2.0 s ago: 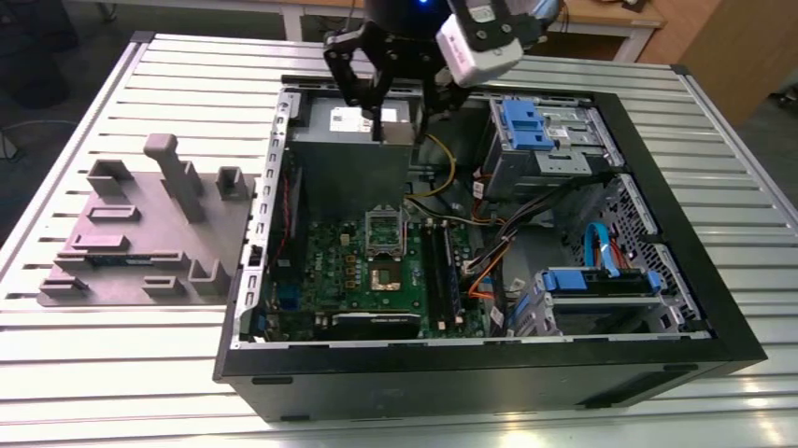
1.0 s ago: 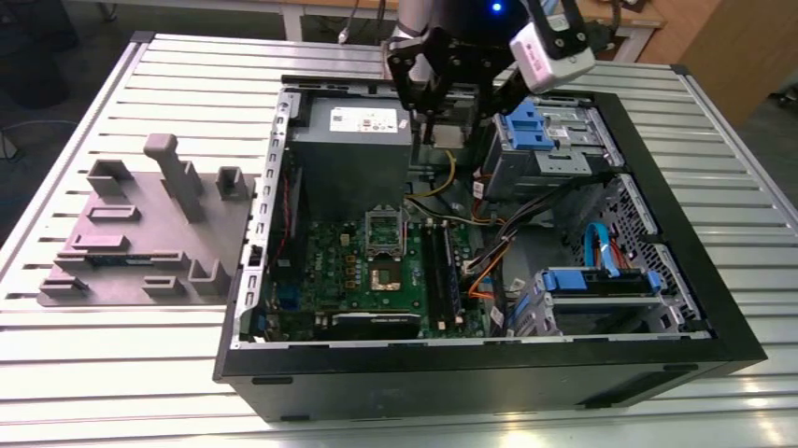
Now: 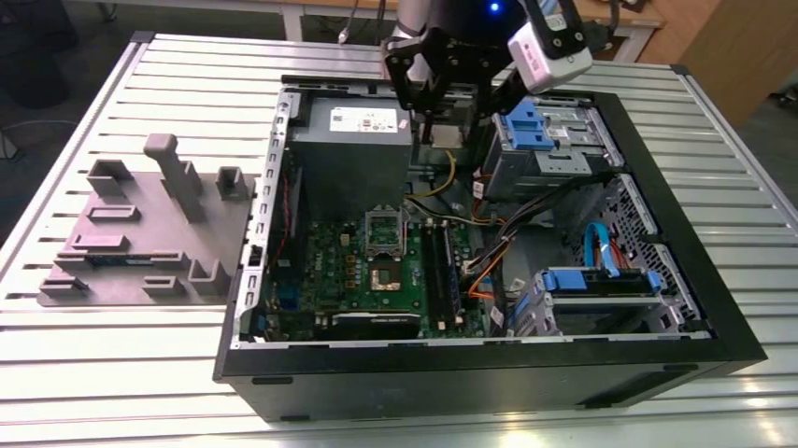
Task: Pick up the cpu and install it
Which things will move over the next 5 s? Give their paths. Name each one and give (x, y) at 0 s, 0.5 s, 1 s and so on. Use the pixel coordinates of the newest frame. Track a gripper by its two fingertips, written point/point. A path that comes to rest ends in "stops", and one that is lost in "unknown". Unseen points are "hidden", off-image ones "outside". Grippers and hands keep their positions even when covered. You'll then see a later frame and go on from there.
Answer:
silver square cpu: (445, 136) (445, 136) (432, 136) (429, 136) (427, 136) stops
gripper: (465, 140)/(429, 138) (464, 140)/(429, 138) (450, 139)/(414, 138) (449, 139)/(413, 138) (448, 139)/(412, 138) stops

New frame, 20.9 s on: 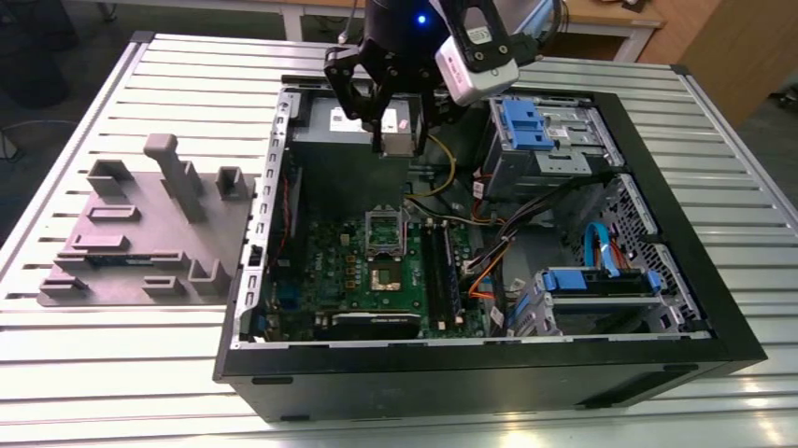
silver square cpu: (398, 144) (398, 145) (398, 146) (398, 148) (397, 155) (397, 164) (396, 169) (395, 174) stops
gripper: (418, 148)/(382, 146) (418, 149)/(382, 147) (418, 149)/(382, 147) (418, 151)/(382, 149) (418, 157)/(382, 155) (417, 166)/(382, 165) (416, 175)/(381, 174) stops

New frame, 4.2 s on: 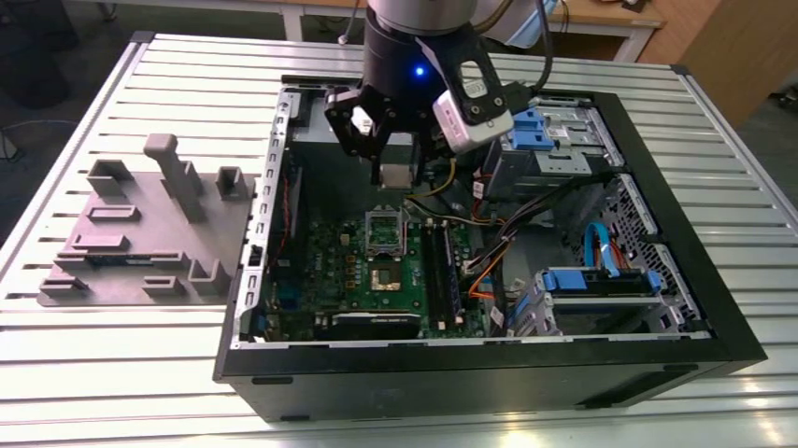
silver square cpu: (395, 177) (395, 178) (395, 178) (395, 179) (395, 179) (395, 183) (394, 187) (394, 193) (394, 199) (393, 204) (393, 208)
gripper: (416, 179)/(381, 178) (416, 180)/(381, 179) (416, 181)/(380, 180) (416, 181)/(380, 180) (416, 181)/(381, 180) (416, 185)/(380, 184) (415, 190)/(380, 189) (414, 196)/(379, 195) (413, 201)/(379, 200) (412, 206)/(379, 206) (411, 211)/(378, 210)

